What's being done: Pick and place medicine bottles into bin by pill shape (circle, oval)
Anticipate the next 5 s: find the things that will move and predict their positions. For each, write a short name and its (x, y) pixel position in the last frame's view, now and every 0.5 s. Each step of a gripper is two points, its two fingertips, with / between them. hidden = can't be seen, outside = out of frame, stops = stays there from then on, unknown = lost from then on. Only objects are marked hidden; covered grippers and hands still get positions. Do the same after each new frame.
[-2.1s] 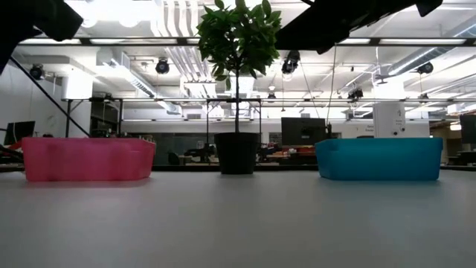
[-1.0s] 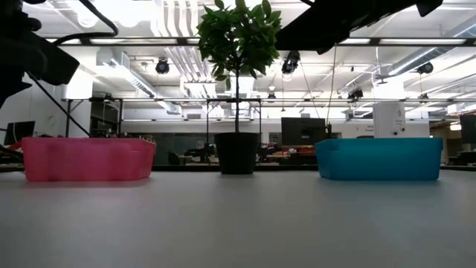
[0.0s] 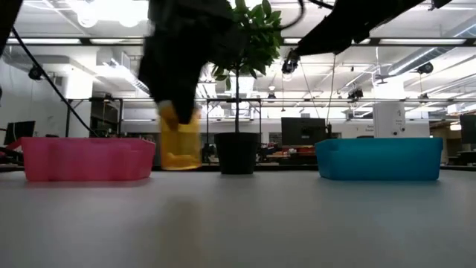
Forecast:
amber medicine bottle with white cap: (179, 136) (226, 150) (227, 156) (230, 159) stops
robot's left gripper: (168, 128)/(177, 121) (220, 145)/(228, 143) (220, 147)/(228, 146) (219, 146)/(231, 145) (223, 84)/(231, 81) outside outside outside (178, 5)/outside stops
robot's right gripper: (299, 46)/(295, 54) (318, 40)/(313, 50) (318, 39)/(313, 49) (318, 41)/(313, 50) (314, 39)/(309, 49) (298, 47)/(294, 54) (266, 54)/(266, 61) (227, 97)/(235, 104) (227, 142)/(235, 139) (225, 142)/(233, 140) (223, 140)/(230, 139)

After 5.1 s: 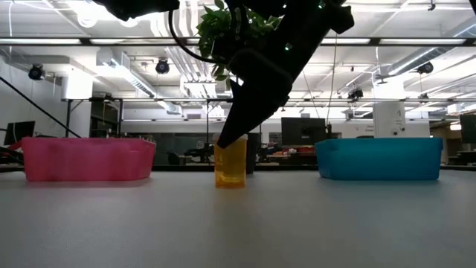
amber medicine bottle with white cap: (231, 160) (233, 150) (276, 118) (333, 100) (369, 126) (369, 145) (372, 155) (362, 130) (368, 107) (378, 106) (386, 102)
robot's left gripper: (178, 4)/outside (178, 6)/outside (178, 8)/outside (178, 8)/outside (178, 8)/outside (178, 8)/outside (178, 8)/outside (178, 8)/outside (179, 7)/outside (194, 16)/(193, 8) (193, 46)/(200, 50)
robot's right gripper: (224, 140)/(230, 139) (226, 132)/(231, 132) (267, 101)/(272, 101) (326, 82)/(333, 86) (362, 114)/(372, 116) (357, 133)/(369, 133) (359, 145)/(372, 143) (351, 120)/(363, 121) (359, 98)/(370, 97) (370, 103)/(381, 103) (373, 81)/(382, 84)

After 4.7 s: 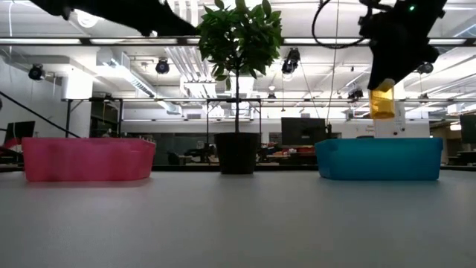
amber medicine bottle with white cap: (382, 99) (390, 106) (399, 114) (380, 121) (375, 140) hidden hidden hidden hidden hidden hidden
robot's left gripper: (194, 31)/(199, 31) (188, 45)/(197, 52) (176, 28)/(187, 38) (170, 19)/(183, 29) (170, 19)/(183, 28) (170, 21)/(183, 25) (188, 14)/(198, 9) (185, 40)/(175, 30) (146, 40)/(134, 32) (118, 28)/(113, 25) (113, 37)/(109, 35)
robot's right gripper: (372, 90)/(383, 92) (370, 82)/(381, 86) (389, 104)/(402, 107) (372, 108)/(382, 111) (368, 130)/(375, 132) (363, 141)/(371, 141) (361, 132)/(369, 132) (322, 61)/(322, 67) (335, 29)/(326, 35) (367, 14)/(357, 20) (389, 13)/(378, 18)

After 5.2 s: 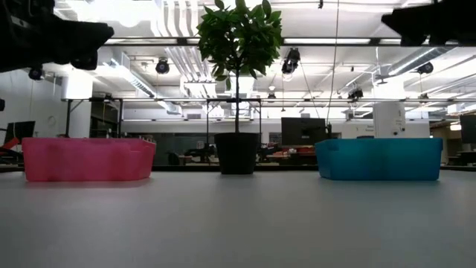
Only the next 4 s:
robot's left gripper: (115, 40)/(112, 38) (116, 48)/(112, 46) (119, 60)/(115, 59) (121, 69)/(117, 68) (121, 75)/(117, 74) stops
robot's right gripper: (385, 28)/(375, 32) (376, 55)/(368, 57) (371, 66)/(366, 71) stops

